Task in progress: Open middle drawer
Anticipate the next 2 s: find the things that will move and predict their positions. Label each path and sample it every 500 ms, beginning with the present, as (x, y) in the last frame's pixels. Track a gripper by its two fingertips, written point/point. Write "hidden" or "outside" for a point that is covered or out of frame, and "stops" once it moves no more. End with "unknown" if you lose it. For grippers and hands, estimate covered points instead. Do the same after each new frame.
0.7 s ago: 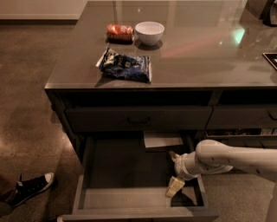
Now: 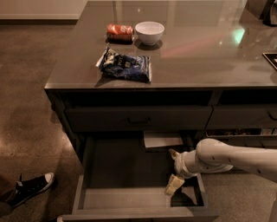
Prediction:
robot gripper: (170, 150)/(167, 193) (173, 148)/(172, 191) (180, 146)/(179, 192) (188, 144)/(186, 193) (195, 142)/(191, 195)

